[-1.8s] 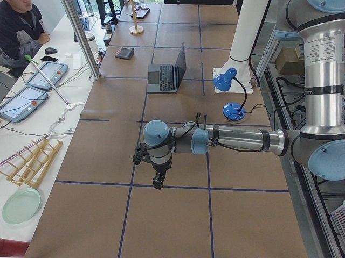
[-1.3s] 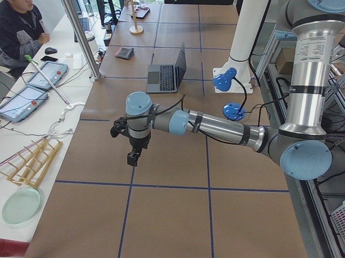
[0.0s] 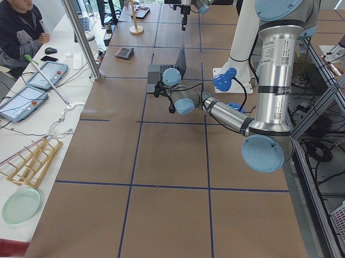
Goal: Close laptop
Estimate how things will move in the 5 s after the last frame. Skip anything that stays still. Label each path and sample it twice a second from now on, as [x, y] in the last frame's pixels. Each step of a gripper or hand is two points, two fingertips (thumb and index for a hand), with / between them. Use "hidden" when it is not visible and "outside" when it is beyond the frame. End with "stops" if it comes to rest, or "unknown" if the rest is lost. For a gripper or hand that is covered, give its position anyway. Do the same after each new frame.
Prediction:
left gripper: [171, 113]/[173, 112] [181, 105]/[183, 104] [187, 98]/[189, 97] [187, 92]/[189, 91] [186, 86]/[188, 85] [183, 83]/[185, 82] [180, 80]/[181, 79] [175, 80]/[177, 79] [171, 79]/[173, 78] [166, 79]/[168, 78] [160, 81]/[162, 80]
right gripper: [183, 31]/[184, 30] [191, 36]/[192, 36] [196, 41]/[198, 40] [195, 45]/[197, 44] [194, 48]/[196, 48] [189, 47]/[191, 46] [184, 45]/[186, 45] [179, 45]/[180, 44] [173, 45]/[174, 44] [167, 45]/[168, 45] [161, 48]/[163, 48]

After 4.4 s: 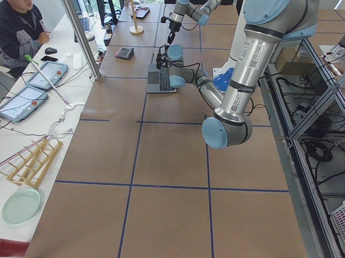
left gripper: [168, 79]/[169, 78] [161, 80]/[163, 79] [156, 86]/[158, 85] [150, 92]/[152, 91] [142, 104]/[144, 102] [133, 115]/[135, 114] [128, 132]/[131, 130] [131, 159]/[134, 157] [135, 184]/[138, 182] [141, 189]/[144, 187] [147, 194]/[150, 192]
right gripper: [168, 45]/[170, 44] [162, 47]/[164, 47] [160, 52]/[161, 52] [158, 55]/[159, 54] [156, 46]/[158, 45] [154, 37]/[156, 36] [153, 31]/[155, 31] outside outside outside outside
person's hand: [46, 32]/[50, 33] [45, 32]/[49, 34] [33, 24]/[37, 24] [23, 17]/[28, 15] [31, 22]/[36, 22] [40, 28]/[44, 30] [46, 31]/[49, 34] stops

